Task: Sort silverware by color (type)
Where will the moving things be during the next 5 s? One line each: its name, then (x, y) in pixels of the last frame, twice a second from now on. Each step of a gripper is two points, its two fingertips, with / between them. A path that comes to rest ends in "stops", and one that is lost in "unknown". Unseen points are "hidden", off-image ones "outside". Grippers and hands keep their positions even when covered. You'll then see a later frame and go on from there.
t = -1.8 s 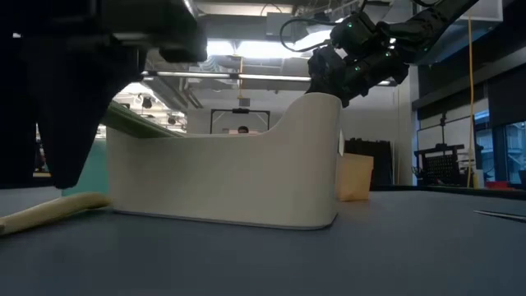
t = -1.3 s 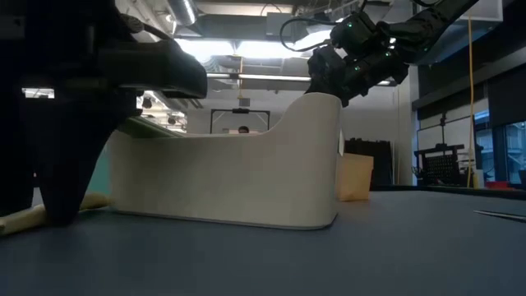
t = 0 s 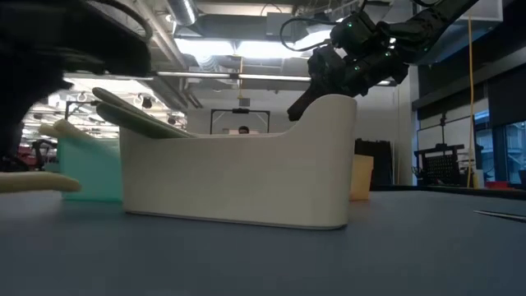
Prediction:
yellow-handled knife: (25, 182) (70, 122) (116, 62) (168, 19) (223, 35) (189, 36) (184, 43) (185, 81) (186, 103) (188, 118) (185, 130)
robot's left gripper: outside outside (46, 39)/(52, 38) (174, 18)/(175, 18) (216, 44)/(212, 45) (194, 39)/(186, 37) (192, 32)/(184, 30) (180, 84)/(172, 82) (184, 123)/(177, 122) (179, 136)/(172, 135) (191, 137)/(175, 134)

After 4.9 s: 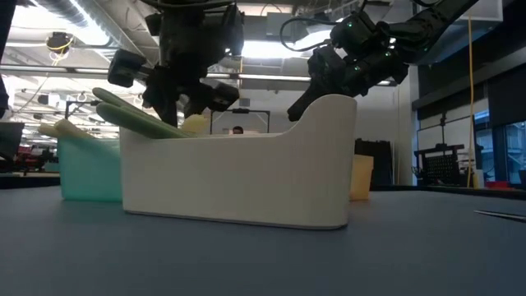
yellow-handled knife: (189, 130) (167, 128) stops
robot's left gripper: (187, 137)/(173, 135) (194, 137)/(176, 133) (194, 136)/(176, 133) (196, 136)/(179, 133) (214, 104)/(198, 102) (212, 47)/(201, 43) (205, 29)/(198, 21) (220, 38)/(214, 31) (218, 30)/(210, 22) stops
robot's right gripper: (289, 112)/(290, 116) (289, 112)/(290, 116) (289, 112)/(290, 116) (289, 111)/(290, 115) (289, 107)/(289, 112) (280, 71)/(279, 77) (321, 48)/(319, 54) (418, 7)/(406, 18) outside outside outside

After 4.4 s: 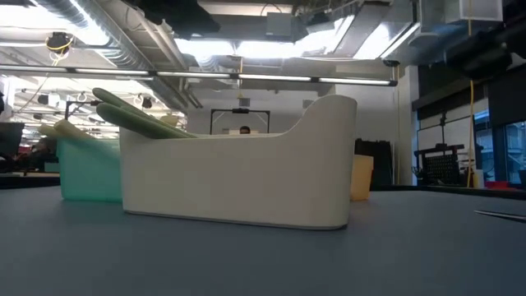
robot's right gripper: outside outside outside outside outside outside outside outside outside outside (432, 44)/(427, 43)

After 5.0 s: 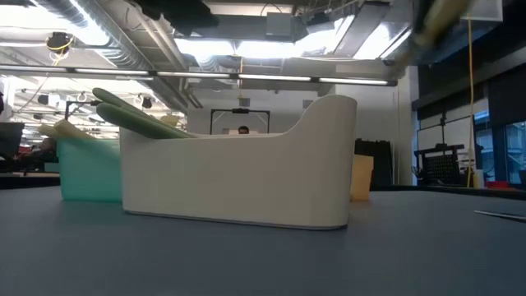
yellow-handled knife: (429, 31) (365, 30) (301, 28) (270, 41) (280, 61) (278, 58) (276, 54) (274, 51) (256, 41) (261, 45) (266, 49)
robot's left gripper: (217, 24)/(209, 15) (210, 24)/(205, 9) (206, 16)/outside (216, 19)/outside (247, 57)/(256, 35) (249, 70)/(260, 47) (259, 44)/(267, 19) (248, 35)/(257, 8) (242, 40)/(249, 16) (239, 45)/(245, 21) (233, 72)/(240, 53)
robot's right gripper: (432, 44)/(427, 43) (305, 9)/(302, 5) outside (265, 55)/(263, 53) (285, 87)/(282, 85) (298, 93)/(295, 92) (274, 73)/(271, 72) (269, 70)/(266, 68) (253, 59)/(251, 57) (253, 59)/(250, 57) (262, 67)/(260, 65)

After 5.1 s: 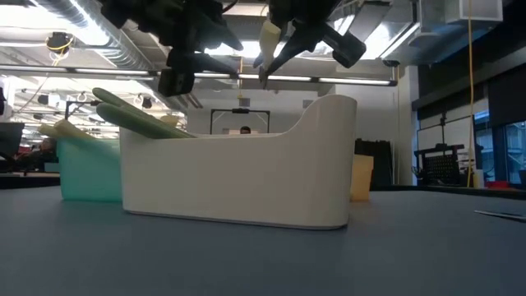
yellow-handled knife: (267, 49) (271, 41) (249, 21) (252, 26) (257, 34) (255, 31) (252, 28) (250, 25) (249, 22) (248, 20) (243, 31)
robot's left gripper: (233, 72)/(240, 52) (228, 82)/(236, 63) (232, 71)/(240, 51) (232, 61)/(240, 39) (238, 65)/(245, 45) (246, 60)/(252, 40) (252, 40)/(255, 17) (254, 37)/(257, 15) (255, 37)/(257, 16) (255, 34)/(256, 12) (253, 31)/(254, 23)
robot's right gripper: (264, 68)/(261, 66) (267, 67)/(265, 65) (250, 41)/(248, 39) (252, 44)/(250, 42) (262, 48)/(260, 46) (271, 55)/(269, 53) (261, 47)/(259, 45) (261, 47)/(259, 45) (258, 45)/(256, 43) (254, 41)/(252, 39) (255, 41)/(253, 39)

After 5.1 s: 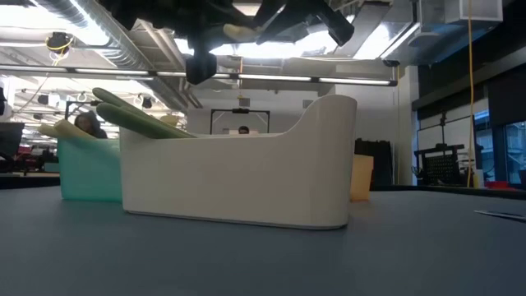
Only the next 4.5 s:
yellow-handled knife: (242, 34) (245, 29) (245, 31) (247, 45) (192, 57) (138, 69) (97, 84) (107, 116) (115, 131) (123, 141)
teal plastic bin: (107, 169) (107, 169) (107, 169) (107, 169) (107, 169) (107, 169) (107, 169) (107, 169) (111, 169) (118, 169)
robot's left gripper: (253, 32)/(253, 24) (254, 29)/(254, 21) (255, 32)/(255, 25) (256, 45)/(257, 39) (234, 57)/(235, 51) (123, 57)/(126, 50) (86, 88)/(91, 83) (99, 117)/(104, 113) (112, 131)/(121, 127) (111, 136)/(126, 129)
robot's right gripper: (255, 41)/(253, 39) (258, 46)/(249, 36) (262, 50)/(249, 35) (268, 33)/(255, 18) (306, 29)/(293, 16) (318, 35)/(302, 24) (315, 18)/(297, 9) (314, 17)/(296, 8) (316, 19)/(297, 10) (327, 35)/(309, 27)

